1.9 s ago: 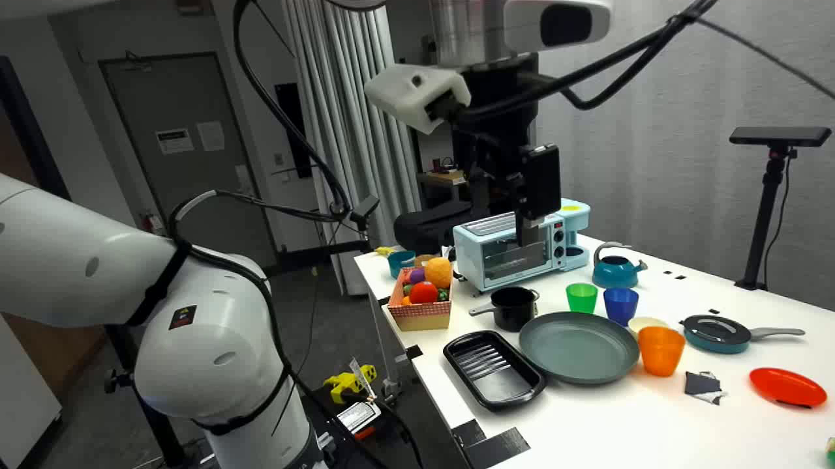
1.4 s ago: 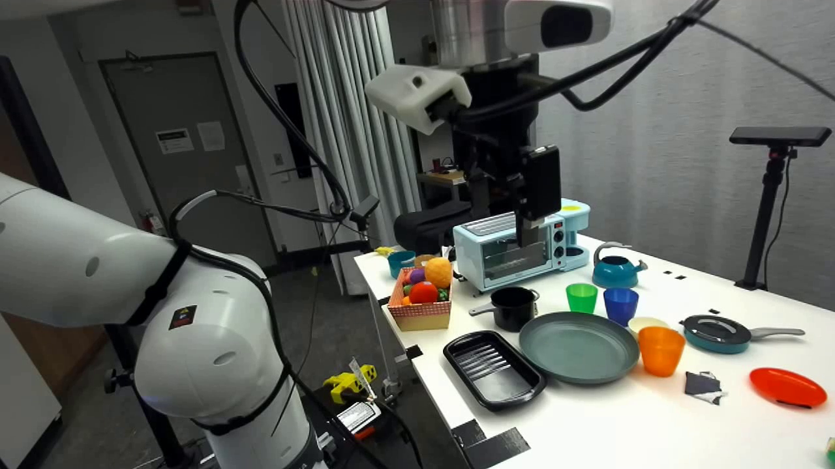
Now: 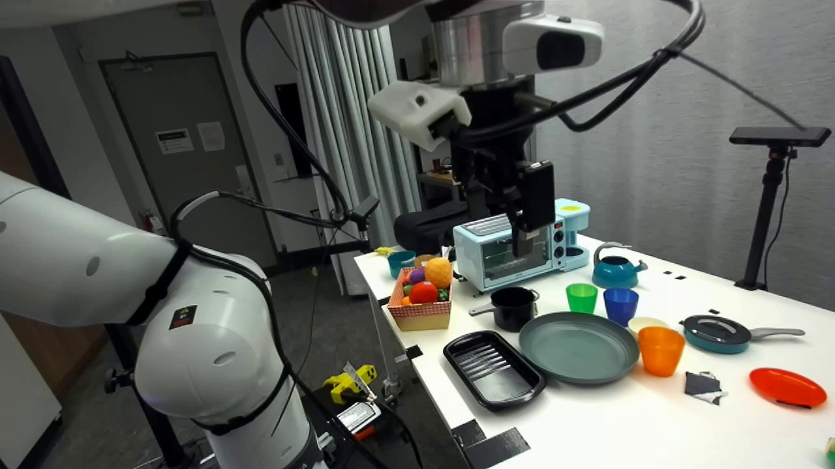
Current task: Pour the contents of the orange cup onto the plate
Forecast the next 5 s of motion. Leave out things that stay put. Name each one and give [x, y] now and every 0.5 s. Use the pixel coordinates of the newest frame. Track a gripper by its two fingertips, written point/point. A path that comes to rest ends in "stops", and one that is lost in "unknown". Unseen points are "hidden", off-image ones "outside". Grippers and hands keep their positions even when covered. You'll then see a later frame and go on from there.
gripper: [524, 253]/[482, 220] [510, 310]/[474, 280] [515, 316]/[483, 295] [518, 313]/[485, 291] [525, 311]/[492, 289] [560, 309]/[531, 288] [640, 302]/[610, 279] [661, 301]/[633, 280] [658, 303]/[630, 282] [655, 318]/[627, 296] [679, 318]/[651, 297]

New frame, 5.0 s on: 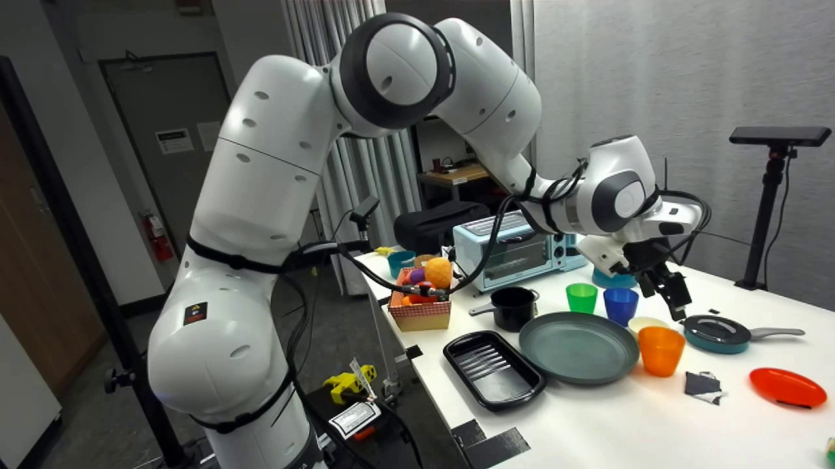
orange cup: [660, 352] [660, 352] [660, 352] [660, 352] [659, 353] [657, 347] [641, 312] [594, 289] [566, 269] [588, 258] [605, 243]
gripper: [679, 318]/[651, 297] [684, 335]/[657, 313] [693, 344]/[666, 322] [691, 352]/[664, 329] [686, 357]/[662, 335] [683, 353]/[663, 336] [667, 306]/[644, 291] [623, 266]/[595, 255] [574, 262]/[549, 252] [598, 254]/[572, 246] [626, 231]/[596, 224]

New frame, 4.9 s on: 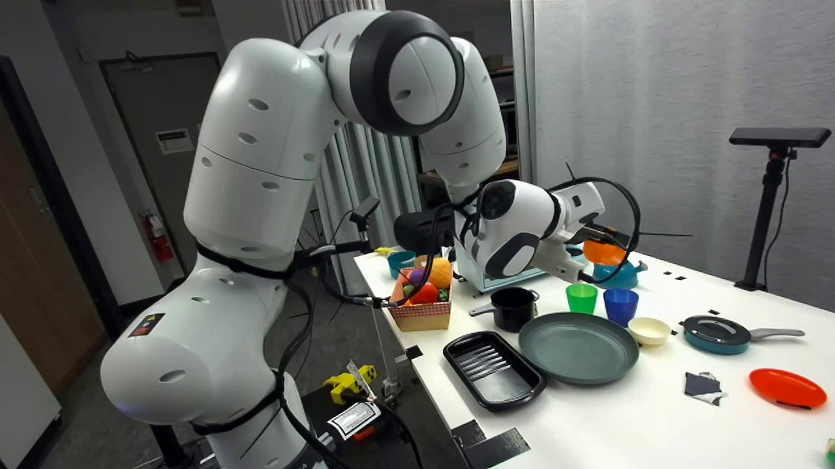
orange cup: [604, 250] [608, 222] [619, 186] [610, 167] hidden hidden [624, 215] [637, 220] [665, 250] [674, 314] [657, 351]
yellow toy fry: hidden hidden hidden [598, 205] [642, 405] [665, 457] stops
yellow toy fry: hidden hidden hidden hidden hidden [577, 369] [576, 418] [574, 436] stops
gripper: [621, 241]/[592, 233] [625, 216]/[592, 209] [639, 181]/[602, 174] [620, 156]/[583, 151] [609, 167]/[571, 163] [609, 202]/[573, 196] [633, 206]/[597, 196] [661, 216]/[629, 202] [689, 243]/[657, 228] [711, 310]/[677, 294] [673, 353]/[643, 337]

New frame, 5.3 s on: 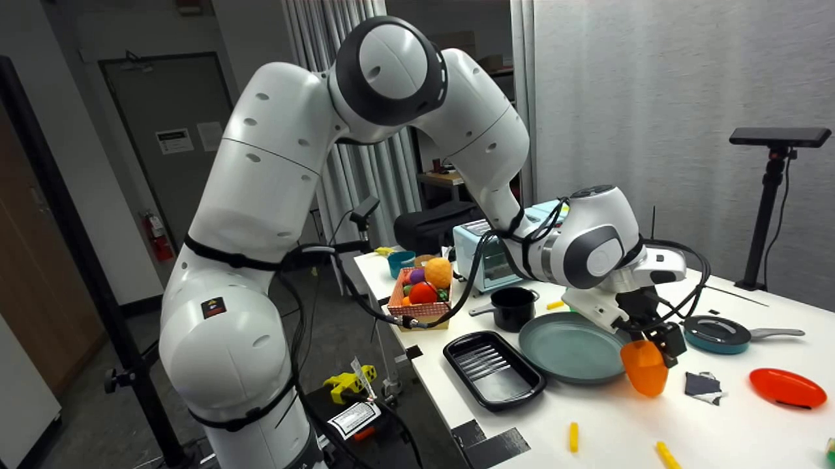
orange cup: [645, 367] [648, 370] [652, 373] [660, 378] stops
gripper: [670, 363]/[641, 346] [676, 371]/[647, 352] [678, 370]/[647, 349] [680, 368]/[645, 344] [684, 361]/[650, 337] [694, 319]/[658, 297] [700, 282]/[663, 259] [700, 270]/[663, 246] stops

